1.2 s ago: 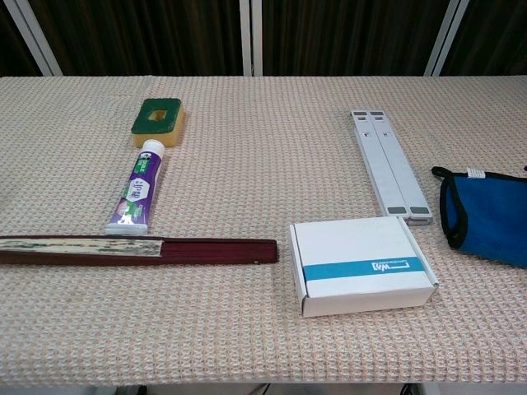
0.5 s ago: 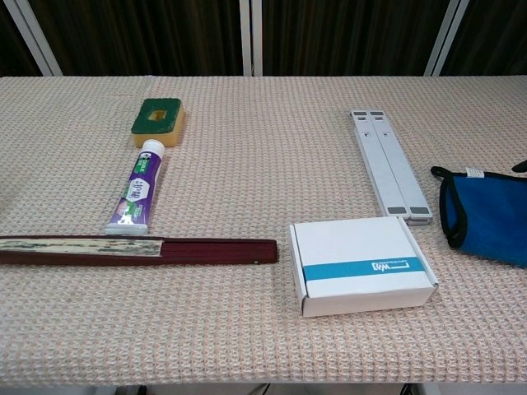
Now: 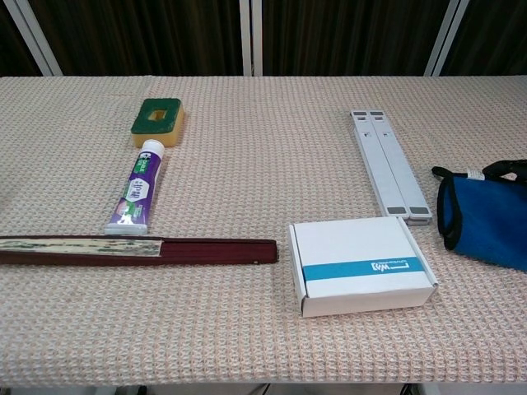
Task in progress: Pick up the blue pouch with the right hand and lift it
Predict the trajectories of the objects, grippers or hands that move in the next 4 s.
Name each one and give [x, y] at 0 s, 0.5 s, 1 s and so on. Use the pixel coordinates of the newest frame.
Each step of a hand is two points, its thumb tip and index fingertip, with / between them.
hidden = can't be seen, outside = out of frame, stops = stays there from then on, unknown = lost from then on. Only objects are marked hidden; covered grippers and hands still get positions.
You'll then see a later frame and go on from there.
blue fabric pouch with black trim: [502, 219] [506, 223] [509, 187] [425, 111] [308, 101] [263, 144] [261, 161] [270, 175] [276, 186]
right robot hand: [525, 251]/[483, 171] [525, 249]/[508, 200] [525, 210]/[521, 179] [456, 132]/[440, 107] [342, 120]/[322, 93] [288, 158]/[256, 100] [291, 153]/[252, 73] [346, 122]/[307, 31] outside

